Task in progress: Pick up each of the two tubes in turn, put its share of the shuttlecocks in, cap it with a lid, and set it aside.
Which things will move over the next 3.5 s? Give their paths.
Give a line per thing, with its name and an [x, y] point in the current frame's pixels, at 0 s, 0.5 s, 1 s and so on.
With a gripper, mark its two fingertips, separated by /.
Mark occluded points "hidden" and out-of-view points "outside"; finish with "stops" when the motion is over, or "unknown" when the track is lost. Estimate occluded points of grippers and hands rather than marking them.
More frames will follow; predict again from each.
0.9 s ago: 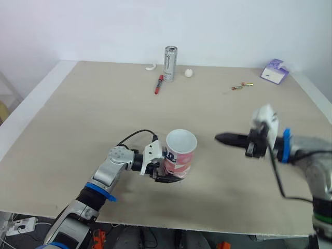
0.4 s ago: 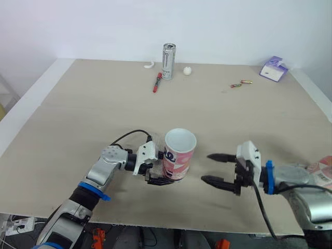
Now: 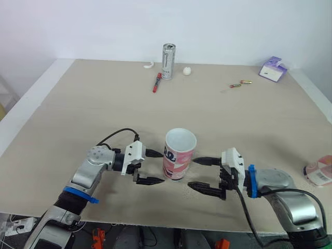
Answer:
pink shuttlecock tube: [179, 155] [179, 155] [176, 153] [176, 153] [206, 137] [290, 141] stops
right gripper: [187, 184]/[192, 160] [177, 176]/[182, 154] [163, 174]/[169, 152] [162, 173]/[168, 152] [184, 153]/[193, 139] [261, 145]/[280, 141] [257, 157]/[284, 151] [254, 169]/[287, 161]

